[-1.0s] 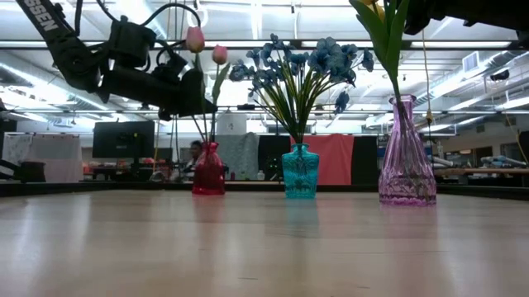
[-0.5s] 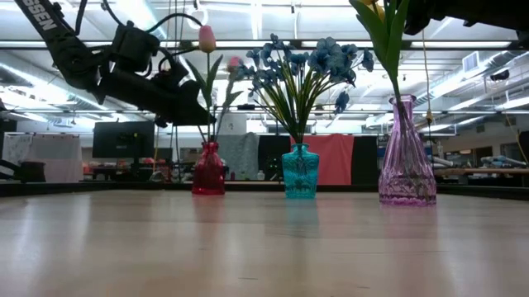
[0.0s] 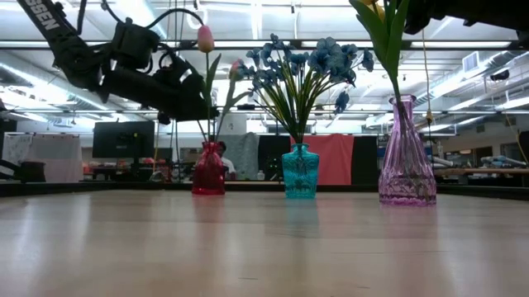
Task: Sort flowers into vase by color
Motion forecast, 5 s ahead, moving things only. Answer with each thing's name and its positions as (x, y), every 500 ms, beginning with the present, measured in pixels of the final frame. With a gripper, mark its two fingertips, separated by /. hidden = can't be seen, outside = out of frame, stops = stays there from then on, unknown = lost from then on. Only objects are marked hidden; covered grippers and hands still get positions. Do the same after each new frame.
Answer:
pink tulip: (187, 99) (198, 97) (196, 98) (194, 98) (193, 98) (189, 99) (185, 100) stops
robot's left gripper: (214, 116)/(220, 113) (226, 115)/(232, 113) (226, 121)/(228, 120) (226, 124)/(228, 124) (222, 119)/(226, 117) (212, 96)/(215, 93) (188, 83)/(190, 79) (171, 46)/(166, 37) (148, 17)/(141, 8) (129, 26)/(122, 19) (120, 37)/(113, 32)
robot's right gripper: outside outside outside outside outside outside outside outside outside (438, 4)/(423, 22) (439, 2)/(422, 23)

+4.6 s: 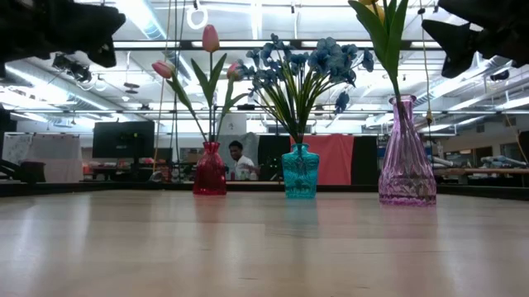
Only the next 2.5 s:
robot's left gripper: (123, 17)/(116, 12) (121, 55)/(115, 51) stops

